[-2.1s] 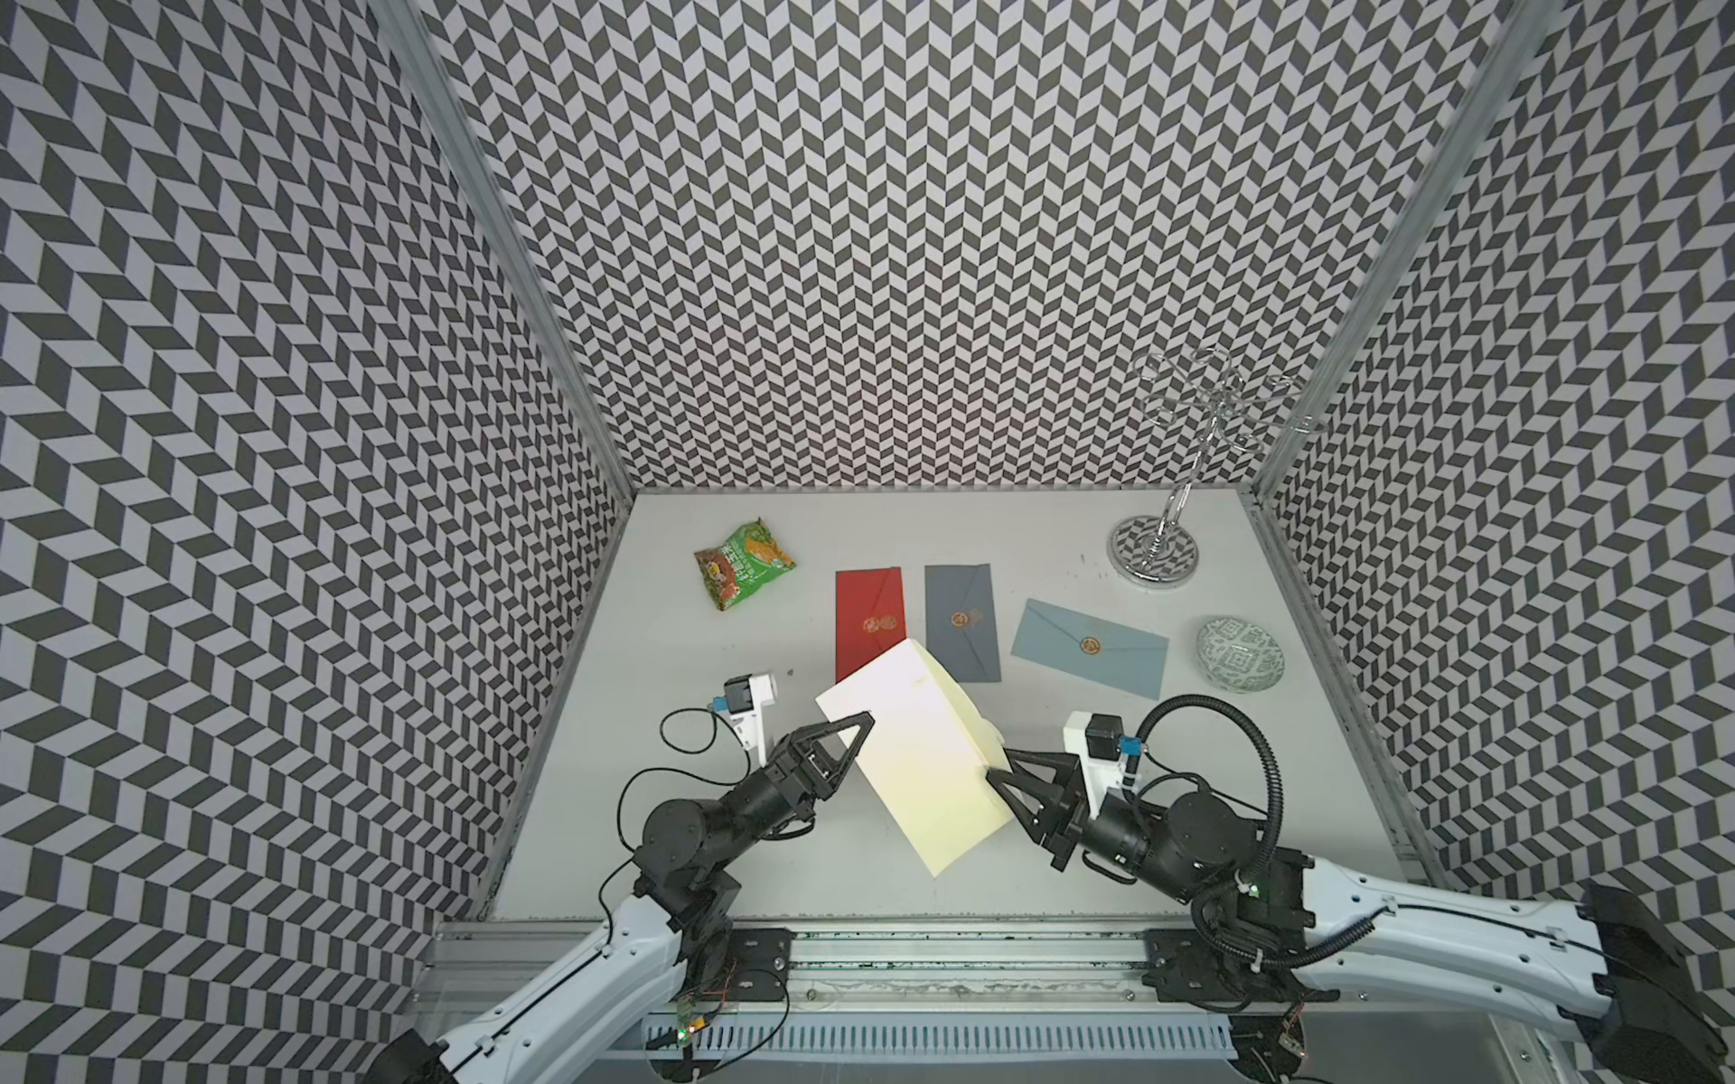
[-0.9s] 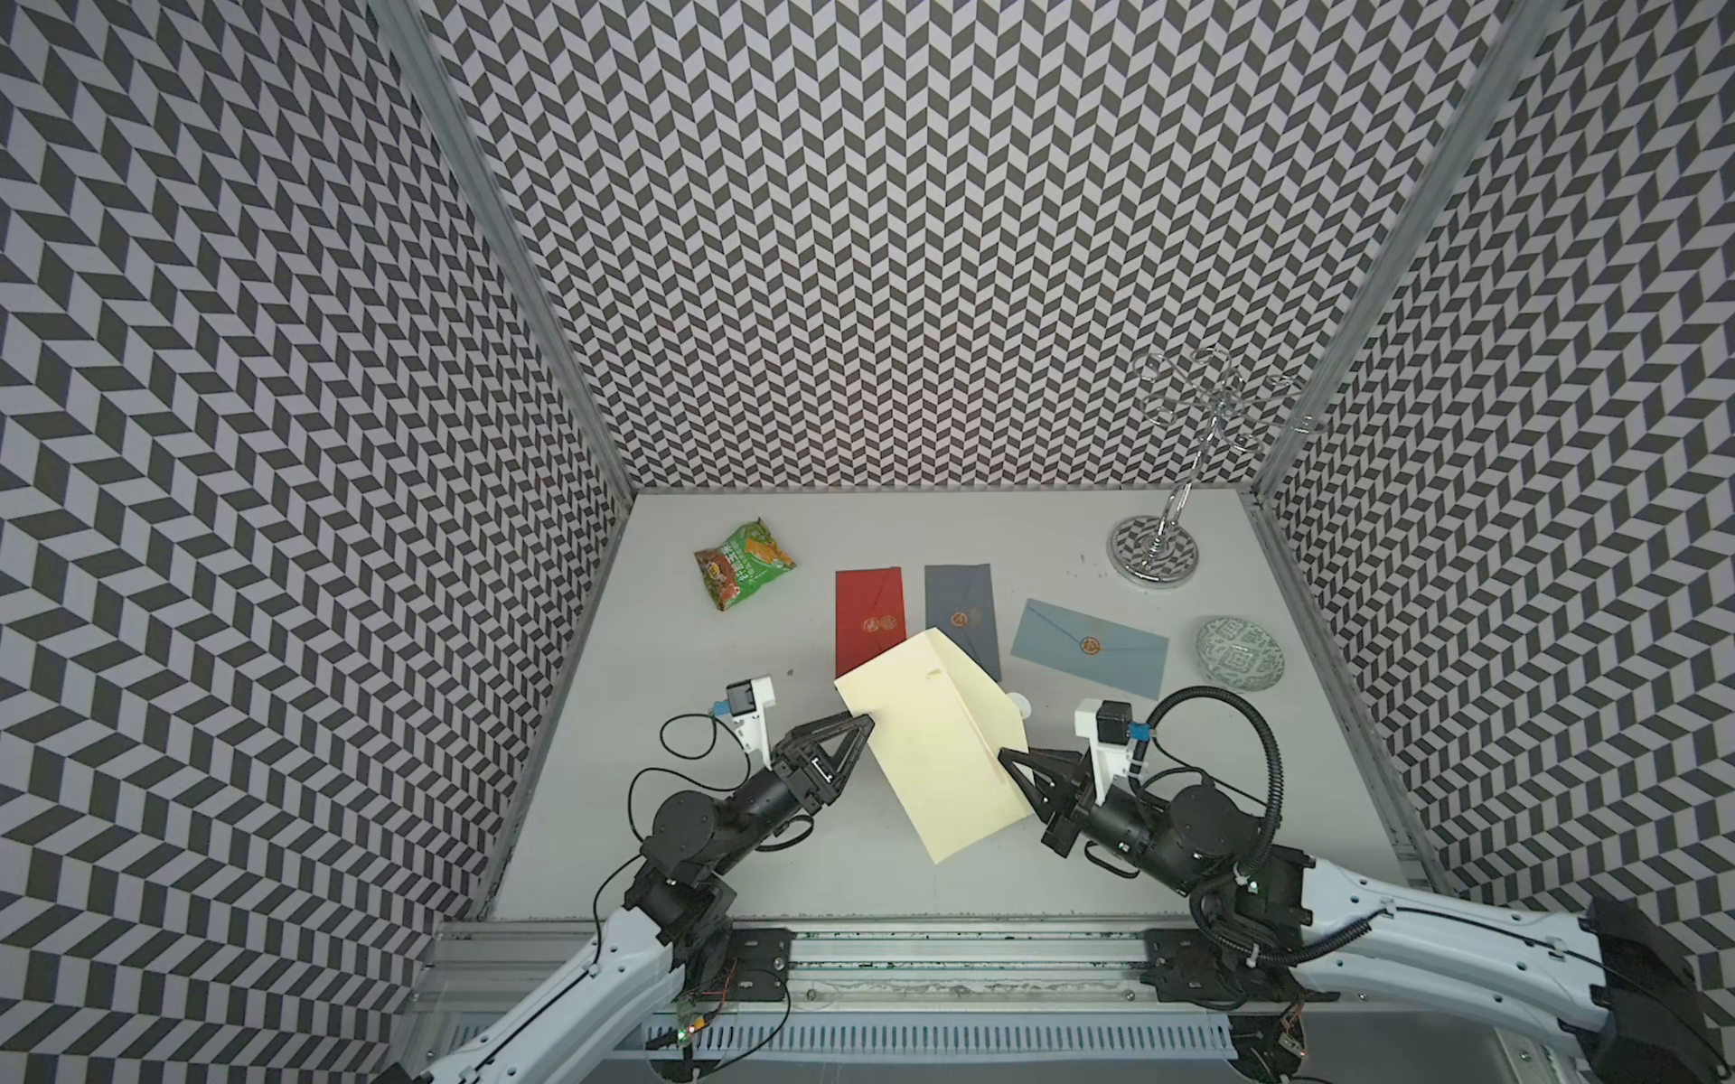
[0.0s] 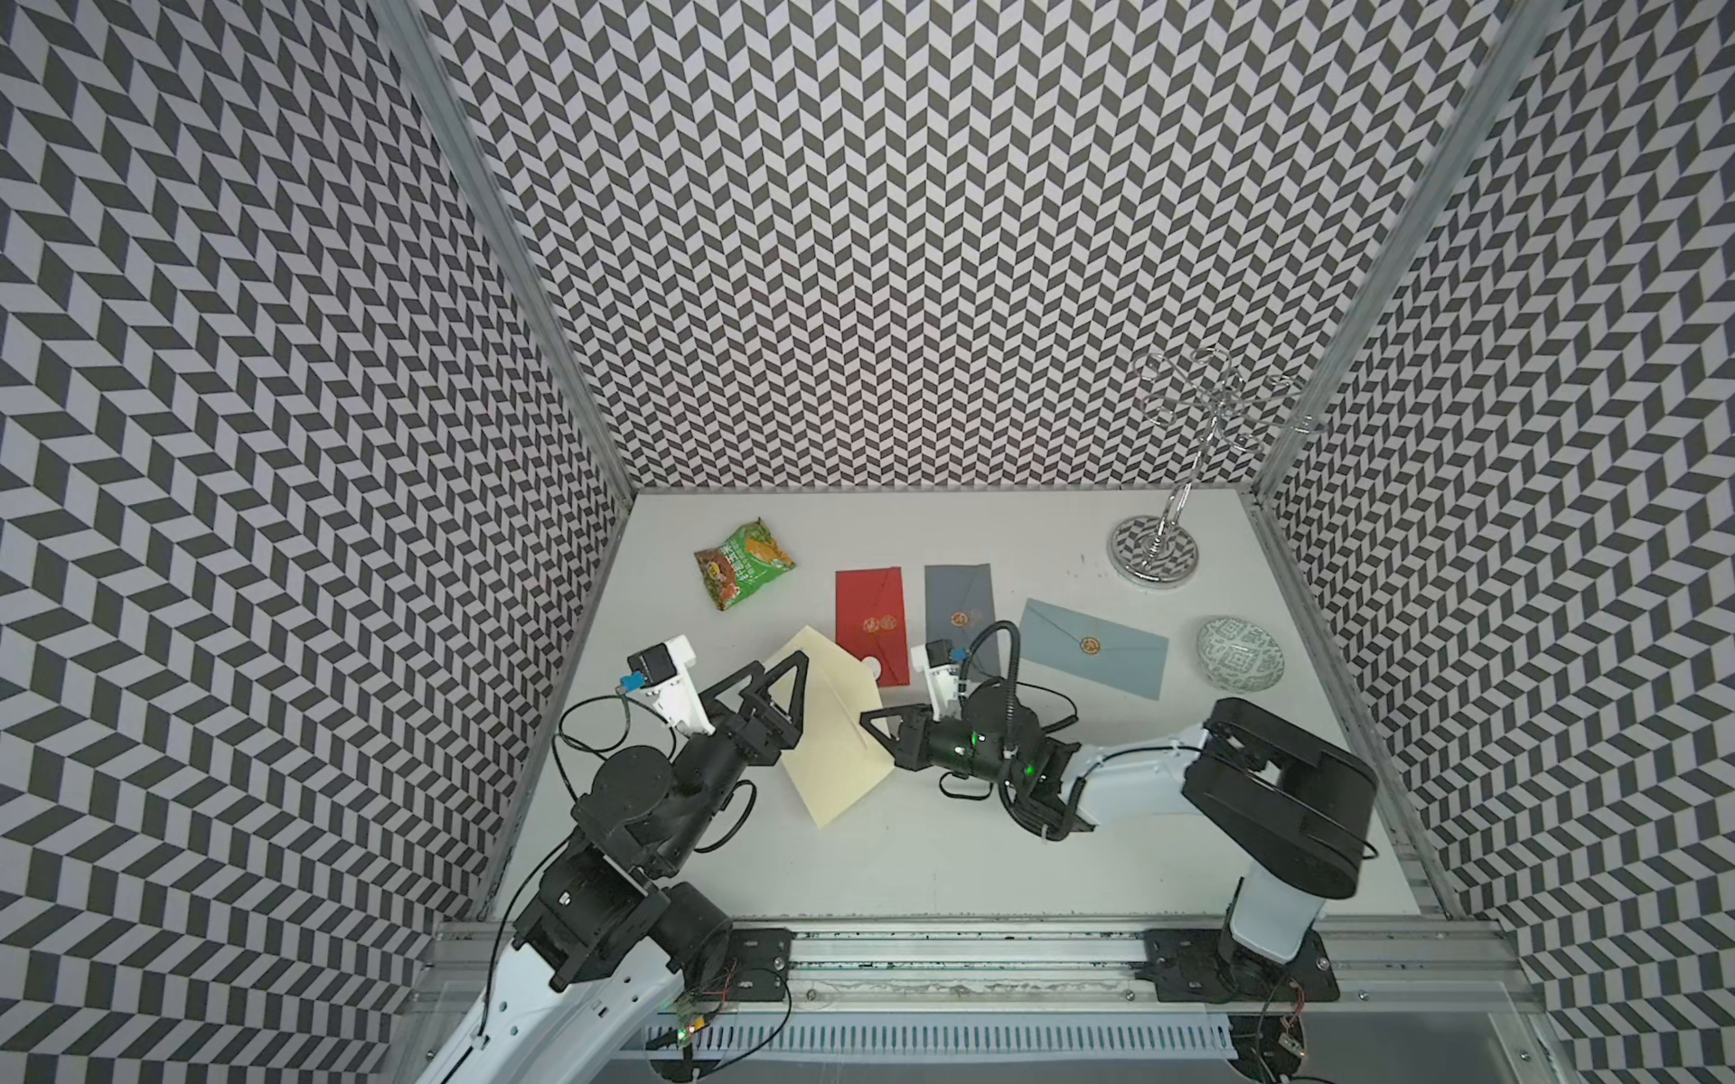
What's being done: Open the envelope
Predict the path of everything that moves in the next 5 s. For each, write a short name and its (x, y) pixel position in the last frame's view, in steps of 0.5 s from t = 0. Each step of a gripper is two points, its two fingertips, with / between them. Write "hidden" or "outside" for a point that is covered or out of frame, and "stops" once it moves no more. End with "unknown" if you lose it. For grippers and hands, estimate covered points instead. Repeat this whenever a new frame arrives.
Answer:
cream envelope: (830, 724) (757, 717) (741, 717) stops
red envelope: (870, 626) (870, 626) (870, 626) (870, 626) (870, 626) (864, 617) (873, 668) (886, 734) (905, 764) stops
robot's left gripper: (761, 663)/(804, 654) (732, 666)/(783, 654) (727, 668)/(778, 656) (750, 670)/(802, 660) (795, 700)/(850, 694) (794, 696)/(850, 688) (791, 695)/(848, 686) (791, 703)/(846, 693) (816, 715)/(867, 709) (842, 740)/(888, 734) (861, 747)/(908, 743)
robot's right gripper: (860, 720)/(861, 720) (787, 710)/(789, 710) (774, 719)/(785, 721) (806, 700)/(830, 698) (873, 661)/(901, 659) (846, 655)/(874, 649) (843, 669)/(870, 660) (890, 795)/(912, 776) (922, 775)/(942, 754) (938, 763)/(961, 756) (930, 773)/(953, 767)

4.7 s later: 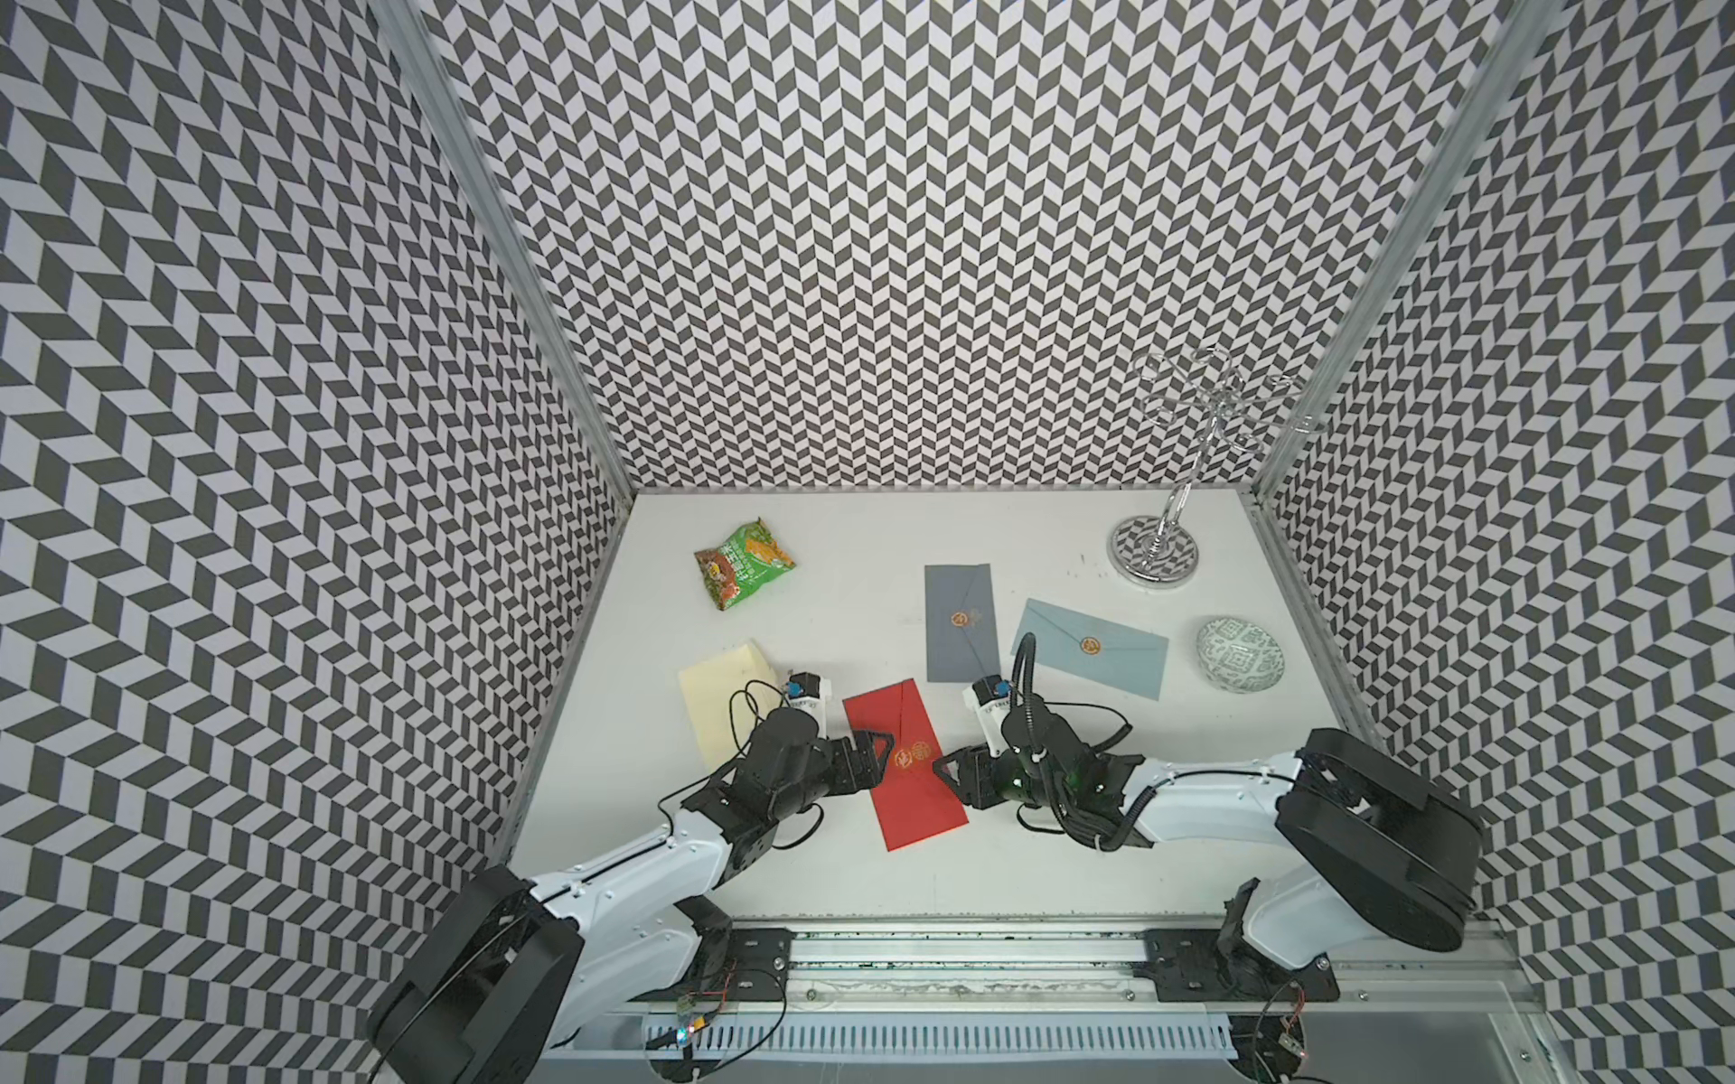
red envelope: (905, 764) (905, 764) (911, 767) (921, 772) (918, 773) (918, 775) (926, 775) (934, 775) (941, 775) stops
robot's left gripper: (846, 747)/(892, 741) (863, 752)/(911, 748) (871, 767)/(919, 766) (892, 780)/(937, 784) (886, 773)/(934, 776) (846, 759)/(894, 751) (857, 765)/(902, 757) (886, 767)/(928, 764) stops
robot's right gripper: (932, 768)/(955, 761) (932, 769)/(955, 765) (935, 764)/(957, 760) (938, 778)/(956, 771) (949, 773)/(967, 762) (954, 768)/(977, 761) (945, 764)/(969, 761) (944, 760)/(967, 758) (962, 757)/(984, 758) stops

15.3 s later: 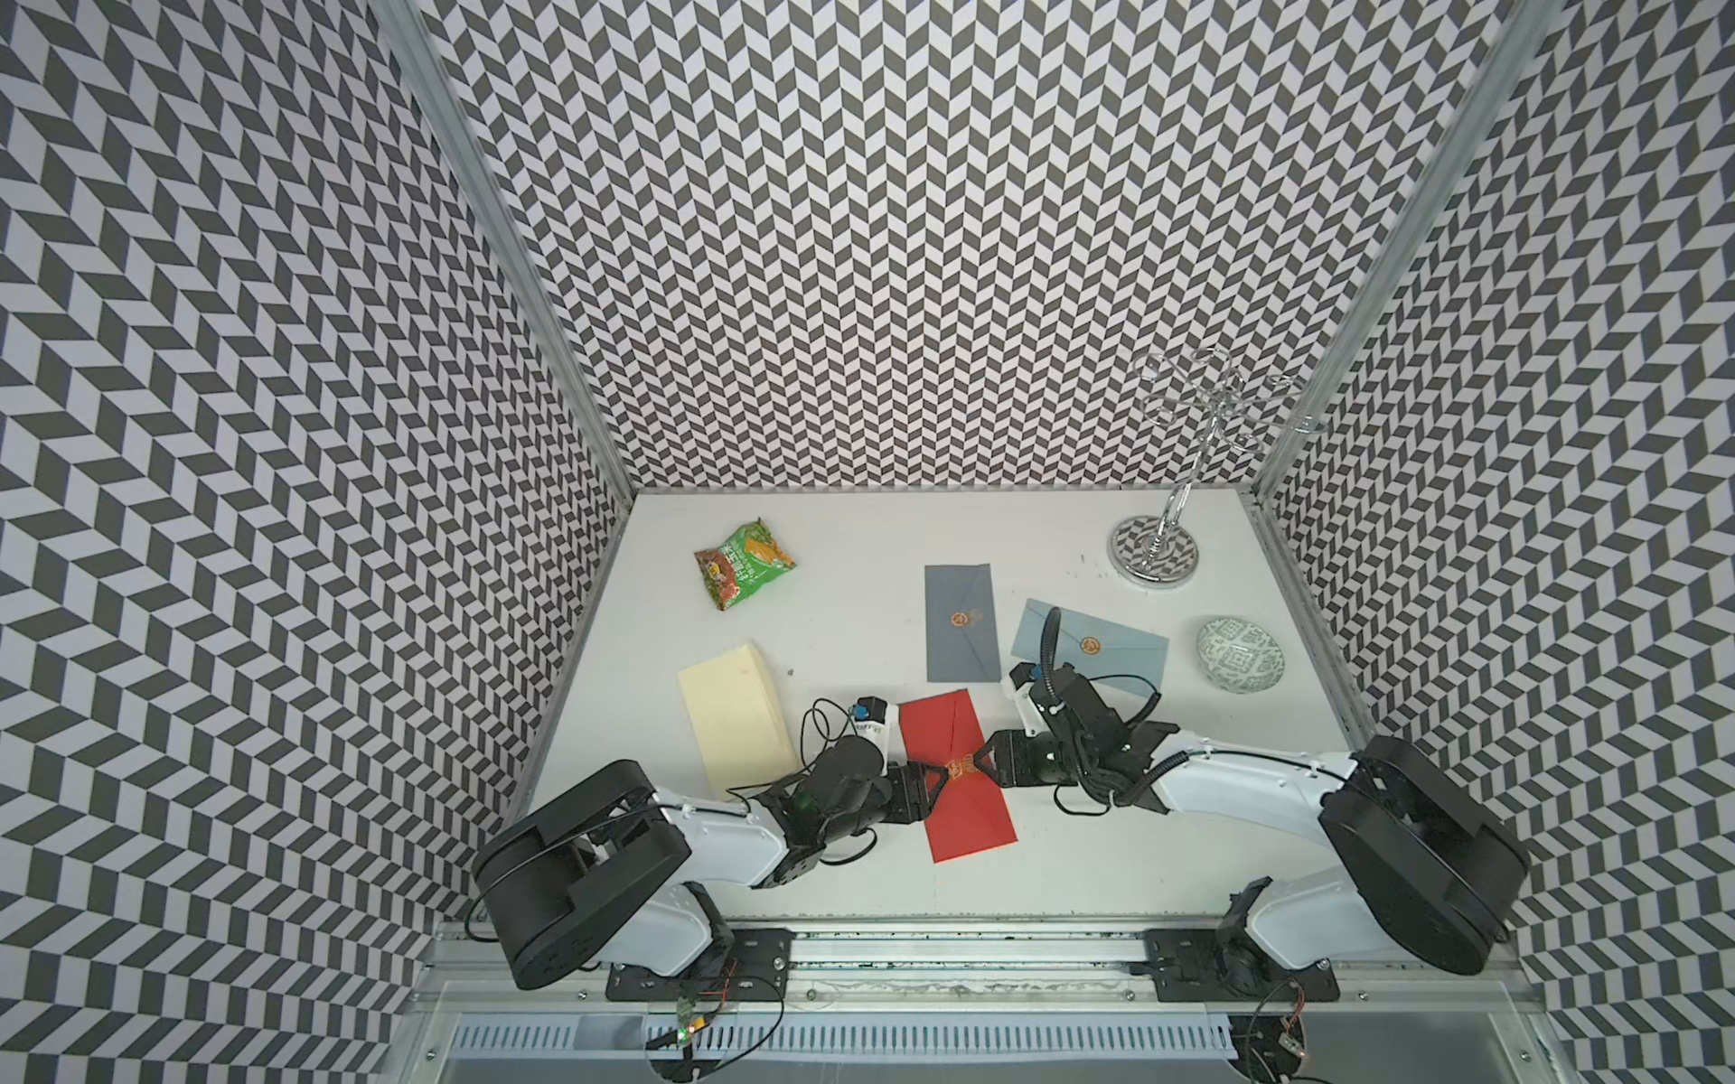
robot's right gripper: (974, 760)/(1000, 759) (966, 764)/(991, 764) (967, 758)/(992, 758) (984, 759)/(1008, 762) (993, 787)/(1014, 789) (998, 808)/(1021, 811) (992, 810)/(1015, 812) (987, 820)/(1007, 822) (989, 818)/(1006, 823) (987, 796)/(998, 800) (977, 801)/(989, 805)

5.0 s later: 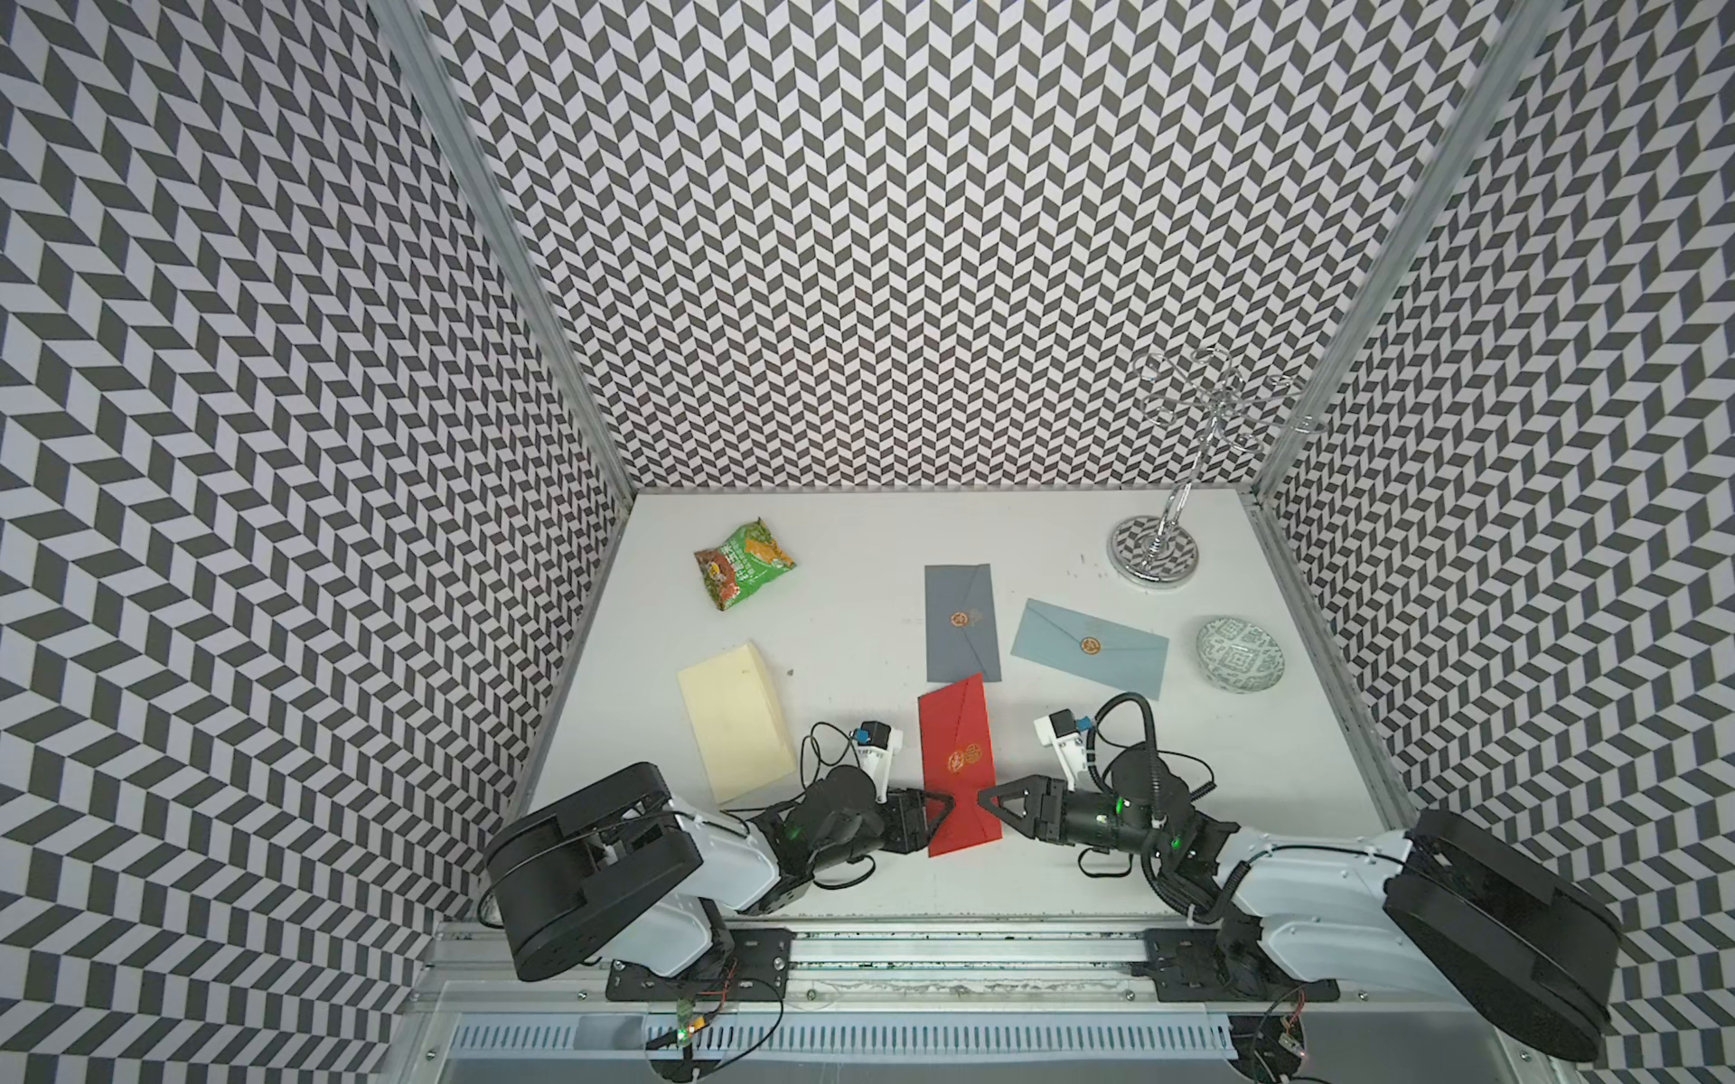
red envelope: (960, 764) (962, 766) (986, 716) (1003, 631) (979, 705) (962, 726) (953, 724) (943, 721) (984, 732) stops
robot's left gripper: (926, 803)/(953, 805) (926, 803)/(952, 806) (912, 770)/(941, 774) (882, 651)/(918, 656) (890, 673)/(917, 690) (924, 689)/(939, 708) (931, 696)/(933, 698) (929, 695)/(930, 695) (976, 702)/(977, 703) (983, 708)/(984, 709) (991, 715)/(992, 716)
robot's right gripper: (977, 801)/(989, 805) (972, 805)/(978, 806) (995, 778)/(996, 778) (1016, 693)/(1017, 692) (1009, 762)/(1009, 761) (997, 783)/(997, 781) (993, 774)/(994, 770) (1025, 722)/(1059, 712) (1031, 709)/(1061, 708) (1000, 722)/(1046, 720) (1018, 722)/(1066, 726)

